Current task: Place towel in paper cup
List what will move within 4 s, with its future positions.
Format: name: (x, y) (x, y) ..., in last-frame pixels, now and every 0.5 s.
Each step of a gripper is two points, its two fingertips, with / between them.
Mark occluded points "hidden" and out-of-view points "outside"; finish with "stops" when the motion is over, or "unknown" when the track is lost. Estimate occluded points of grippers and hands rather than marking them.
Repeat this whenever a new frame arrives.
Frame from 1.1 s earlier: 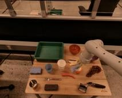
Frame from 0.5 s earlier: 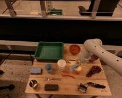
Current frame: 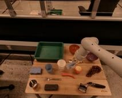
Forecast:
light blue towel: (71, 65) (67, 63) (64, 63) (63, 62) (61, 62) (60, 62) stops
robot's right gripper: (74, 63)/(73, 62) (69, 61)/(68, 61) (66, 61)/(65, 61) (64, 60)/(64, 60) (63, 59)/(63, 59) (62, 59)/(61, 59) (64, 62)/(58, 57) (66, 63)/(55, 55) (66, 63)/(56, 55)

